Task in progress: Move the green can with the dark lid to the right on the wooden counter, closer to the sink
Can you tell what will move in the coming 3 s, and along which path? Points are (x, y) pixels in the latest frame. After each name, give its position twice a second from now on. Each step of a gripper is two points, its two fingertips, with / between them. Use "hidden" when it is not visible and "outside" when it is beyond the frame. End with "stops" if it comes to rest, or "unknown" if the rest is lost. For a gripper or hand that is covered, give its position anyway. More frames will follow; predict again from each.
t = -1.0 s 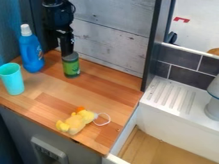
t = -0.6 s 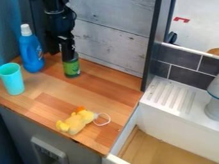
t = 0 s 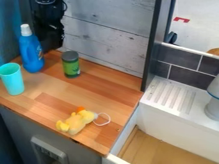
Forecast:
green can with dark lid: (71, 65) (71, 65) (71, 63) (86, 72) (104, 81) (110, 84) (110, 84)
black robot gripper: (42, 45)/(54, 48) (51, 42)/(63, 51) (53, 41)/(65, 51) (68, 52)/(81, 61) (84, 61)/(98, 68) (85, 56)/(99, 64) (73, 42)/(87, 49)

